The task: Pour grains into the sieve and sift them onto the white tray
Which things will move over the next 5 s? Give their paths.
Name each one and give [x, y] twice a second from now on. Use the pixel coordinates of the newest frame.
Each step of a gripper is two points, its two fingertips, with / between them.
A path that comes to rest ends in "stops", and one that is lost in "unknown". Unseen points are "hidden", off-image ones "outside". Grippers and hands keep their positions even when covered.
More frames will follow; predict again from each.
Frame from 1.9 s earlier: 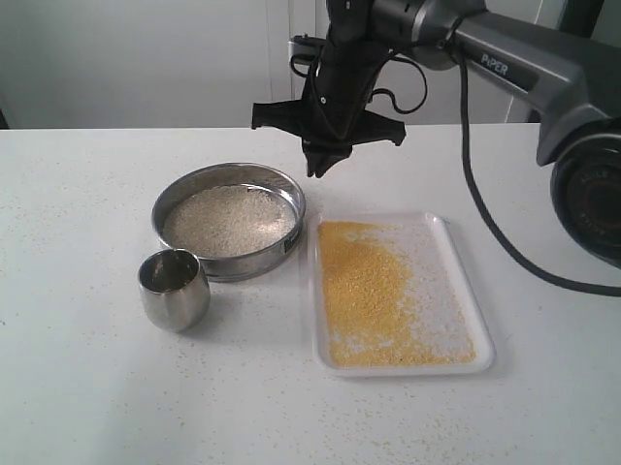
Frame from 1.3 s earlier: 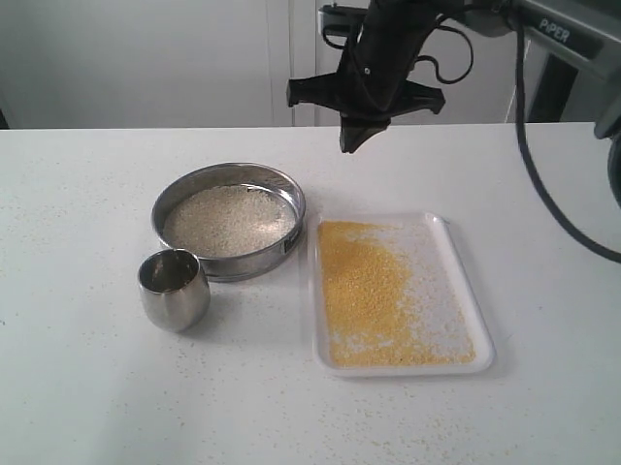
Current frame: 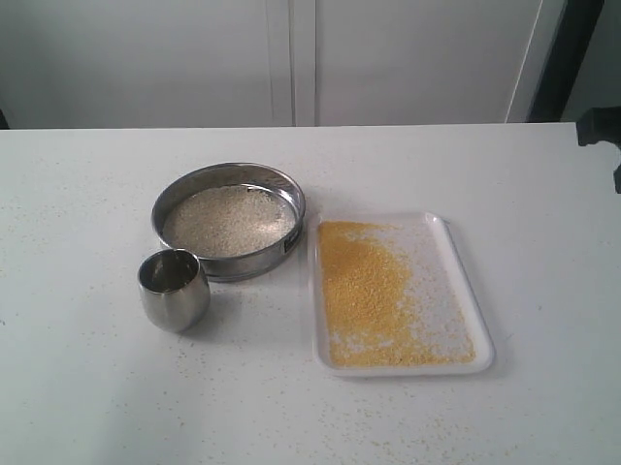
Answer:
robot's right gripper: [619, 184]/[619, 184] outside outside outside outside outside outside outside outside outside outside

